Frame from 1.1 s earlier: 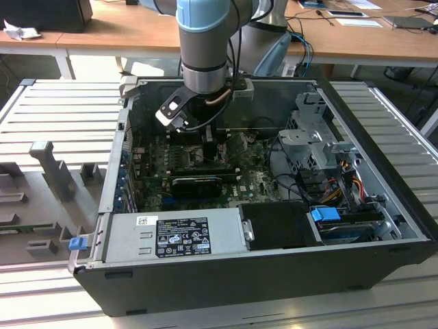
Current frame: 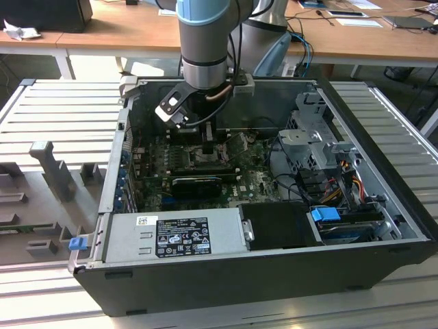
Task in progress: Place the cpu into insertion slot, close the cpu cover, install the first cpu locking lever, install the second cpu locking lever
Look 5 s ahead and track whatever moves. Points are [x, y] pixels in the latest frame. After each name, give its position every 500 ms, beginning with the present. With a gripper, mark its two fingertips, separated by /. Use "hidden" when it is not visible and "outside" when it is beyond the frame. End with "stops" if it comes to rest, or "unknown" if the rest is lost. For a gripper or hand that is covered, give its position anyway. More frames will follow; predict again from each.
gripper: [208, 156]/[208, 151] [208, 153]/[208, 153] [208, 152]/[208, 152] [208, 152]/[208, 151] [212, 148]/[212, 148] [215, 147]/[215, 147] [216, 143]/[216, 143] [216, 134]/[216, 134] [222, 131]/[222, 131] [228, 131]/[228, 130] [232, 130]/[232, 130]

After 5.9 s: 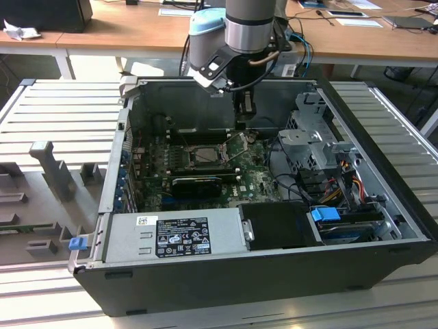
gripper: [240, 130]/[240, 130] [244, 130]/[244, 130] [247, 130]/[247, 130] [252, 130]/[252, 130] [254, 133]/[254, 133] [256, 137]/[256, 137] [254, 141]/[254, 140] [252, 142]/[252, 142] [250, 141]/[250, 141] [247, 141]/[247, 141] [244, 141]/[244, 141]

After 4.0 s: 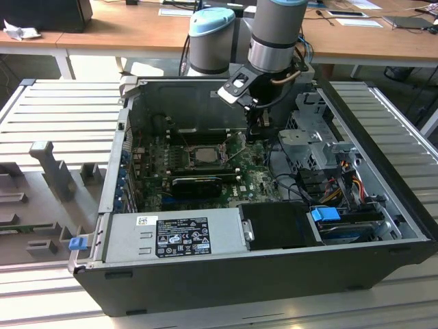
metal CPU socket cover: [233, 146] [232, 146] [231, 145] [230, 145] [228, 144] [227, 144] stops
gripper: [250, 141]/[250, 141] [247, 141]/[247, 141] [244, 141]/[244, 141] [242, 141]/[242, 141] [240, 141]/[240, 141] [239, 141]/[239, 141] [238, 141]/[238, 141] stops

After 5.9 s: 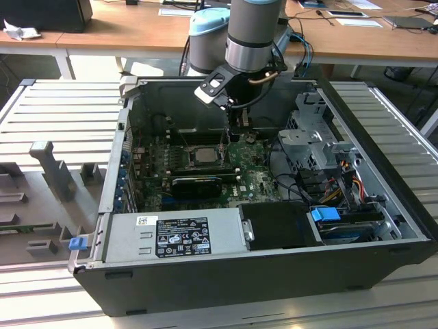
metal CPU socket cover: [224, 143] [223, 143] [222, 143] [218, 143] [207, 153] stops
gripper: [233, 142]/[233, 141] [232, 142]/[232, 141] [231, 142]/[231, 141] [230, 142]/[230, 141] [229, 142]/[229, 141] [228, 143]/[228, 142] [226, 145]/[226, 145] [217, 146]/[217, 146] [208, 146]/[208, 146] [205, 146]/[205, 146] [205, 146]/[205, 146]

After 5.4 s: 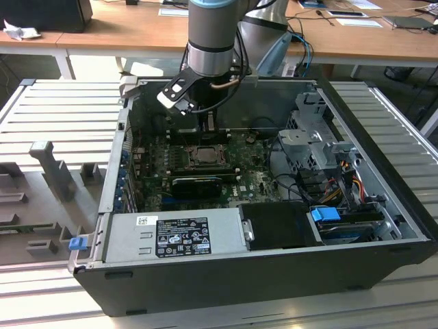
gripper: [205, 145]/[205, 145] [205, 142]/[205, 142] [205, 136]/[205, 135] [206, 131]/[206, 130] stops

